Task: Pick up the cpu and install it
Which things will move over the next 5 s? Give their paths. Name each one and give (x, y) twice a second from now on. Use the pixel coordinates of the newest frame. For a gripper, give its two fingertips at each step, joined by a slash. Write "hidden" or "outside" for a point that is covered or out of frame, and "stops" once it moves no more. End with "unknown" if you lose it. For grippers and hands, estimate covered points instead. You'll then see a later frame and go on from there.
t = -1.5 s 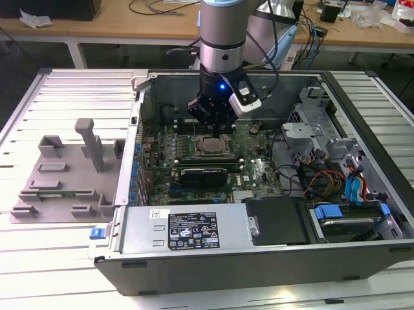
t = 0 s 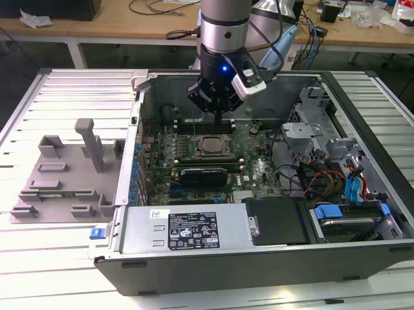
gripper: (217, 125)/(217, 125) (217, 125)/(217, 125) (214, 125)/(214, 125) (208, 125)/(208, 125) (203, 125)/(203, 125) (197, 125)/(197, 125) (192, 125)/(192, 125) (189, 122)/(189, 122) (187, 116)/(187, 116) stops

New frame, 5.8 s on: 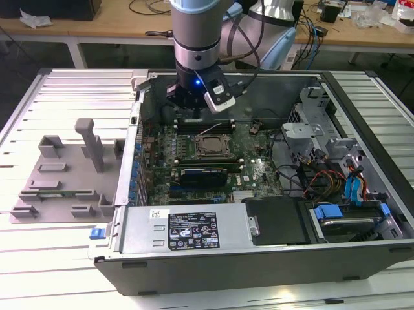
gripper: (197, 117)/(197, 117) (202, 117)/(202, 117) (205, 118)/(204, 118) (205, 118)/(204, 118) (206, 119)/(206, 119) (206, 120)/(206, 120) (207, 121)/(206, 121) (207, 123)/(207, 123) stops

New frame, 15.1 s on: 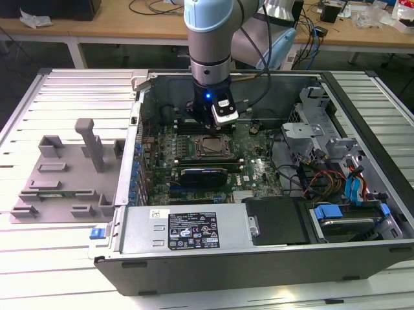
gripper: (214, 135)/(214, 135) (216, 135)/(215, 135) (217, 134)/(216, 134) (217, 129)/(217, 129) (217, 126)/(217, 126) (217, 128)/(217, 128) (217, 130)/(216, 130) (213, 134)/(213, 134) (211, 139)/(211, 139) (211, 141)/(210, 141) (211, 144)/(211, 144)

